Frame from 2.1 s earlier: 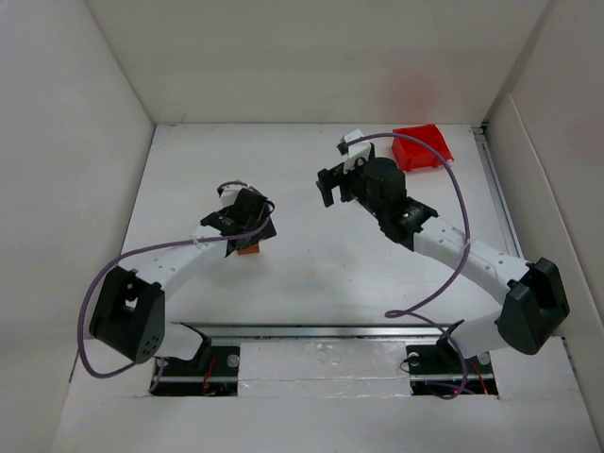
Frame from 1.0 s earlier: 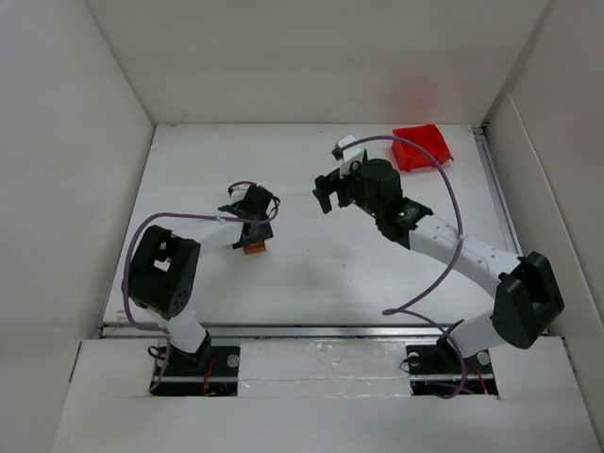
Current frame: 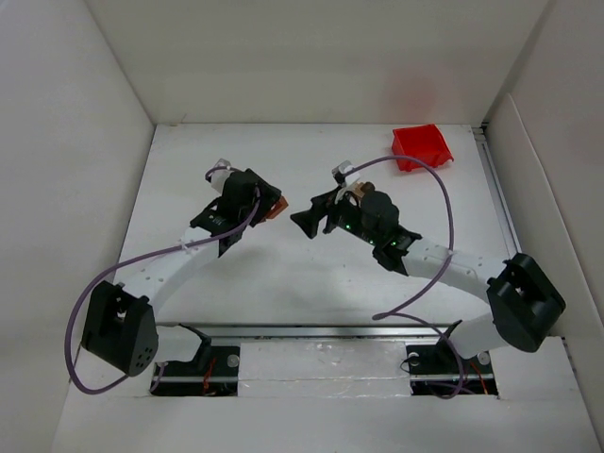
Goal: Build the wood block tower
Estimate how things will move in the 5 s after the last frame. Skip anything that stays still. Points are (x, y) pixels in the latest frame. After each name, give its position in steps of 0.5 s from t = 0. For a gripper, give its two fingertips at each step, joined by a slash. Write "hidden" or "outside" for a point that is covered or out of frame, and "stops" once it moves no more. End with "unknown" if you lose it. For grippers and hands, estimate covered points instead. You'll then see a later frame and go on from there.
orange-brown arch block: (276, 208) (279, 195) (280, 192) (281, 192) (290, 201) (297, 217) (293, 221) (293, 218) (292, 214) (294, 207) (298, 206)
robot's left gripper: (265, 204)/(277, 191) (269, 192)/(279, 178) (270, 191)/(281, 176) (268, 188)/(278, 173) (268, 196)/(293, 178) (275, 204)/(299, 193) (284, 216)/(297, 211) (291, 214)/(298, 211) (280, 209)/(287, 205) (284, 202)/(288, 196) (287, 202)/(290, 196)
robot's right gripper: (291, 213)/(310, 199) (274, 211)/(294, 201) (270, 201)/(287, 193) (271, 191)/(280, 188) (289, 198)/(293, 189) (298, 228)/(297, 218) (292, 228)/(291, 218) (292, 226)/(292, 216) (303, 219)/(308, 197) (292, 215)/(295, 192) (297, 213)/(296, 194)

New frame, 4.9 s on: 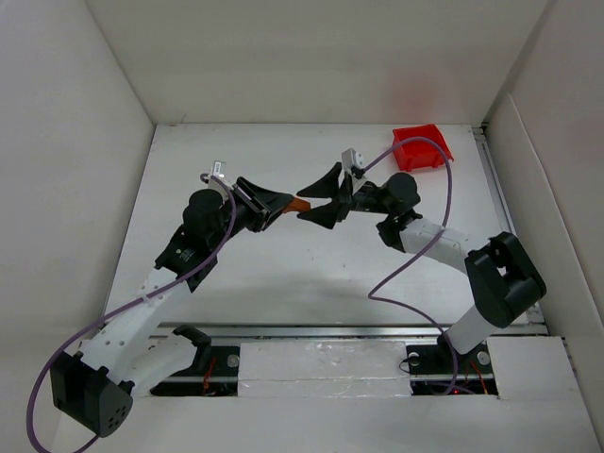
orange-brown arch block: (298, 206) (298, 207) (297, 206) (341, 161) (360, 171) (351, 182) (315, 200) (295, 206) (292, 202) (299, 197) (309, 191)
robot's left gripper: (287, 202)/(290, 196) (287, 202)/(291, 196) (279, 207)/(292, 185) (230, 213)/(254, 196) (217, 221)/(249, 212) (221, 222)/(253, 214) (276, 211)/(294, 196) (284, 199)/(295, 187) (285, 198)/(289, 194) (281, 199)/(286, 195) (280, 203)/(298, 190)
robot's right gripper: (296, 214)/(296, 194) (298, 209)/(298, 198) (300, 208)/(300, 197) (341, 165)/(346, 156) (359, 178)/(364, 172) (362, 177)/(367, 171) (311, 205)/(312, 194) (296, 213)/(296, 202) (288, 204)/(288, 193) (284, 207)/(284, 197) (283, 210)/(283, 199)

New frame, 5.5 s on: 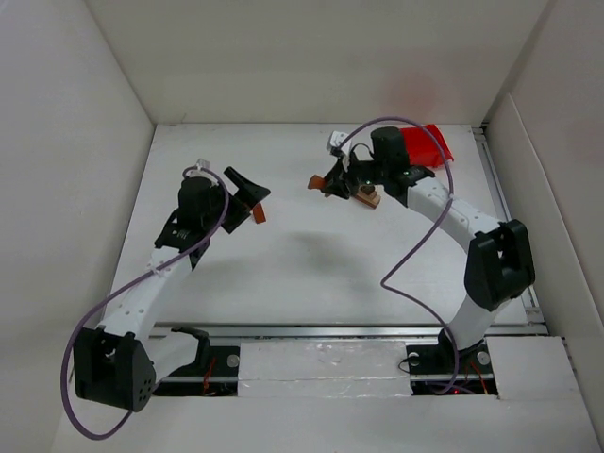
orange-brown arch block: (319, 185) (343, 179) (363, 175) (365, 178) (366, 181) stops
robot's left gripper: (249, 211)/(268, 190) (234, 213)/(262, 205) (235, 219)/(264, 214) stops
robot's right gripper: (320, 189)/(323, 180) (360, 178)/(366, 172) (363, 178)/(369, 172) (364, 181)/(370, 175) (365, 184)/(371, 178) stops

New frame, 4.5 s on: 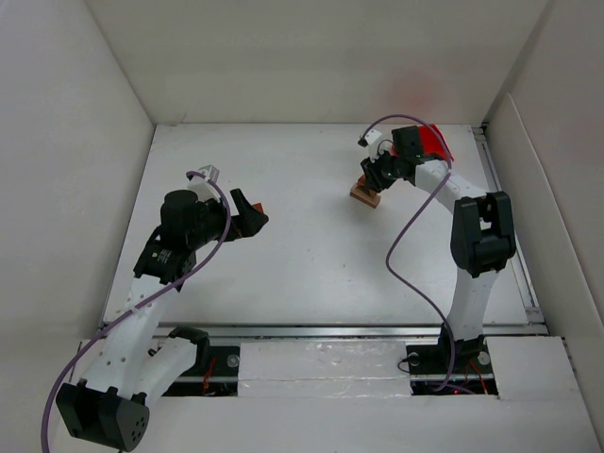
robot's left gripper: (238, 220)/(266, 216) (238, 220)/(266, 216) (238, 220)/(267, 217) (239, 221)/(267, 217) (239, 221)/(267, 217) (239, 221)/(268, 218) (238, 221)/(267, 217) (239, 220)/(266, 206) (239, 207)/(265, 193) (249, 211)/(263, 205) (254, 211)/(262, 207)
robot's right gripper: (364, 187)/(370, 181) (363, 187)/(368, 181) (363, 187)/(369, 181) (364, 187)/(370, 182) (364, 188)/(370, 182) (361, 190)/(372, 179) (357, 185)/(376, 167) (317, 177)/(345, 157) (315, 190)/(342, 171) stops

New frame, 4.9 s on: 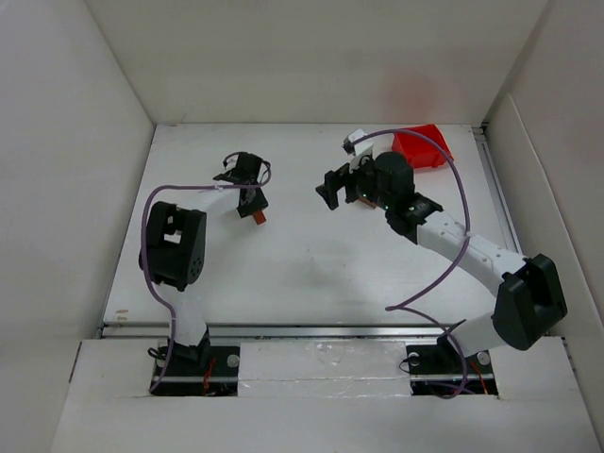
orange-brown triangular block: (258, 214) (291, 188) (293, 223) (291, 228) (291, 228) (289, 227) (288, 227) (288, 226) (287, 226) (286, 222) (327, 182)
robot's left gripper: (253, 210)/(261, 207) (284, 179)/(288, 182) (295, 212)/(294, 219) (293, 218)/(292, 225) (292, 218)/(291, 225) (291, 217)/(290, 225) (290, 217)/(290, 226) (290, 217)/(289, 225) (289, 216)/(289, 224) (289, 209)/(288, 230) (257, 177)/(271, 201)
robot's right gripper: (317, 187)/(342, 168) (335, 185)/(346, 165) (308, 218)/(307, 195) (298, 217)/(298, 202) (301, 223)/(300, 207) (303, 228)/(301, 211) (293, 233)/(291, 219) (292, 233)/(290, 219) (291, 230)/(290, 220) (291, 228)/(289, 218) (334, 184)/(338, 175)

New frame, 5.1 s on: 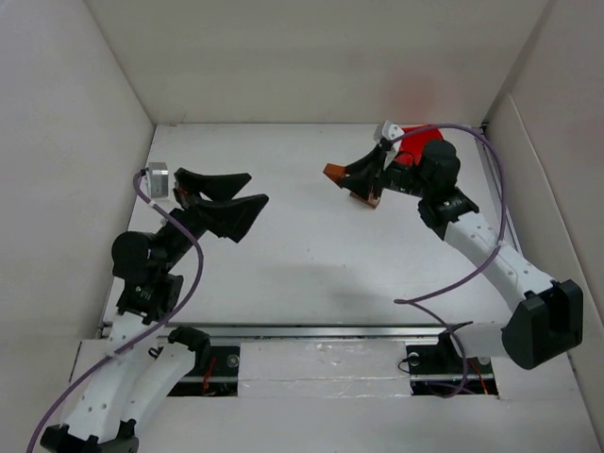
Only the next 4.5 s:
orange-brown triangular block: (335, 174) (362, 177) (373, 170) (372, 169) (370, 174) (367, 178) stops
robot's left gripper: (248, 172)/(266, 192) (232, 209)/(262, 217) (234, 215)/(263, 223) (235, 217)/(265, 225) (238, 217)/(267, 226) (240, 218)/(268, 226) (241, 219)/(270, 228) (243, 220)/(271, 229) (244, 221)/(272, 230) (231, 216)/(262, 218)
robot's right gripper: (336, 180)/(340, 170) (373, 183)/(378, 176) (374, 171)/(380, 166) (368, 170)/(374, 164) (369, 175)/(375, 168) (367, 180)/(373, 174) (366, 184)/(371, 178) (366, 185)/(371, 178) (360, 190)/(377, 172) (364, 170)/(390, 153)

